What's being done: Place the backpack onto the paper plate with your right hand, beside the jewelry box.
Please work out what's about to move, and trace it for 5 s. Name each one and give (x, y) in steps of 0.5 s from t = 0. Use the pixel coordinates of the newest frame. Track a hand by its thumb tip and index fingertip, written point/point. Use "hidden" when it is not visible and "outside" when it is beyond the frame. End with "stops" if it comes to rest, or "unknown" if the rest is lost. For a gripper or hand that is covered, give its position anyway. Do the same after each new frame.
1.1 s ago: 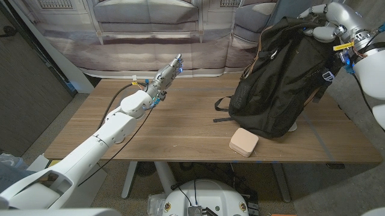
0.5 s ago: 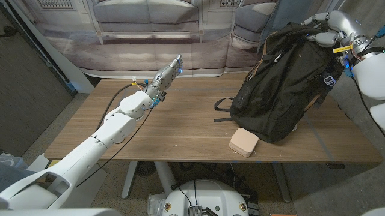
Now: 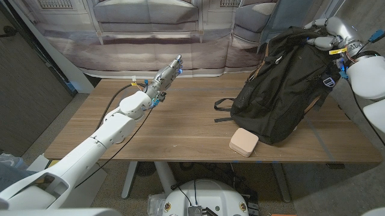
black backpack: (283, 88) (281, 89) (279, 90) (276, 92) (274, 94) (274, 96) (272, 98) (270, 99) stops
left robot hand: (181, 61)/(180, 55) (180, 61)/(178, 55) (178, 61)/(177, 55) (177, 61)/(176, 55) (175, 61)/(174, 55) (174, 61)/(174, 55) (173, 62)/(174, 55) (172, 62)/(172, 55) stops
right robot hand: (307, 41)/(303, 29) (304, 43)/(301, 31) (301, 45)/(298, 34) (298, 48)/(297, 37) (295, 51)/(297, 41) (296, 55)/(296, 46) (293, 58)/(293, 49) (288, 61)/(289, 53) (286, 64)/(288, 57) (286, 67)/(288, 59) (285, 68)/(287, 60)

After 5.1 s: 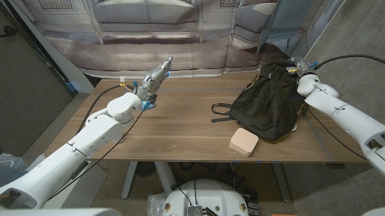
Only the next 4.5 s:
right robot hand: (285, 68)/(286, 61) (283, 68)/(285, 61) (281, 68)/(283, 62) (280, 68)/(282, 62) (279, 67)/(282, 62) (277, 67)/(282, 61) (276, 65)/(283, 59) (275, 64)/(283, 57) (273, 61)/(280, 54) (271, 59)/(277, 51)

